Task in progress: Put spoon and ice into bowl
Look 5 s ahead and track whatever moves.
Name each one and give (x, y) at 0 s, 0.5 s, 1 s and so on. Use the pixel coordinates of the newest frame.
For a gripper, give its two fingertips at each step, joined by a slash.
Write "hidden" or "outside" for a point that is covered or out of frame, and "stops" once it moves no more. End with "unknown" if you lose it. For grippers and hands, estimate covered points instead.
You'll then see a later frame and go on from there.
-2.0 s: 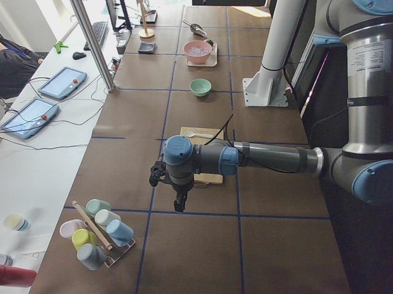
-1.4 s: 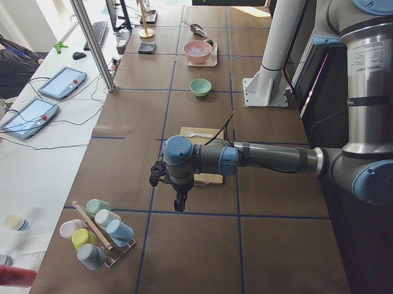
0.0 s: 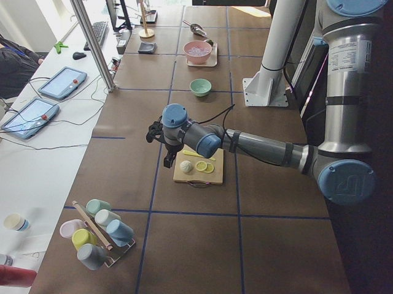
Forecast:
white plastic spoon: hidden (198, 135) (198, 135) (198, 135) (198, 135) (198, 135) (197, 125) (197, 115) (197, 105) (205, 91) (205, 89)
robot's left gripper: (173, 161)/(180, 144) (186, 143)/(189, 129) (196, 141)/(198, 128) (197, 142)/(200, 129) (197, 141)/(200, 131) (198, 139)/(199, 135) (198, 136)/(199, 134) (195, 122)/(196, 120) (199, 102)/(201, 101) (206, 90)/(207, 89) (202, 88)/(204, 86)

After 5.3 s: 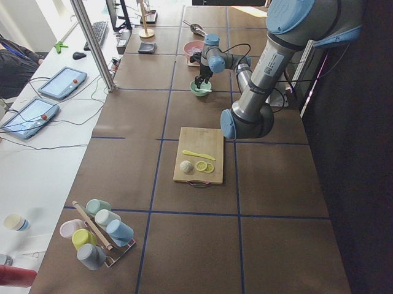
robot's left gripper: (199, 89)/(205, 85) (197, 90)/(207, 83) (190, 102)/(199, 93) (179, 128)/(187, 115) (181, 176)/(187, 158) (179, 203)/(187, 183) stops
robot's right gripper: (205, 6)/(205, 1) (205, 6)/(204, 1) (203, 6)/(202, 1) (202, 7)/(200, 3) (196, 11)/(194, 7) (192, 19)/(190, 15) (193, 36)/(190, 31) (198, 48)/(194, 42) (200, 53)/(196, 46) (200, 54)/(197, 49) (200, 53)/(199, 51)

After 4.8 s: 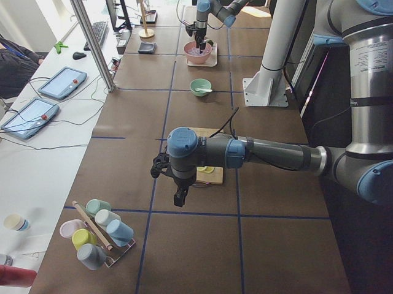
clear ice cube: (200, 52) (200, 51) (199, 60) (199, 70) (199, 79) (198, 86) (198, 90) stops
robot's left gripper: (182, 204)/(190, 183) (182, 203)/(190, 183) (182, 204)/(190, 183) (182, 204)/(190, 183) (184, 204)/(192, 183) (186, 202)/(193, 181) (186, 202)/(193, 181) (187, 204)/(194, 183) (191, 211)/(197, 190) stops
robot's right gripper: (200, 53)/(199, 51) (199, 53)/(198, 51) (196, 55)/(197, 54) (200, 68)/(201, 66) (198, 84)/(199, 82) (199, 88)/(200, 86) (197, 90)/(201, 83) (187, 82)/(191, 73) (170, 56)/(173, 48) (169, 30)/(168, 23) (183, 13)/(181, 7)

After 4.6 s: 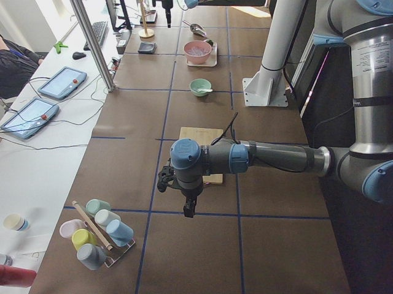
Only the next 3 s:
robot's right gripper: (171, 25)/(169, 19) (187, 11)/(186, 5) (200, 9)/(199, 3) stops

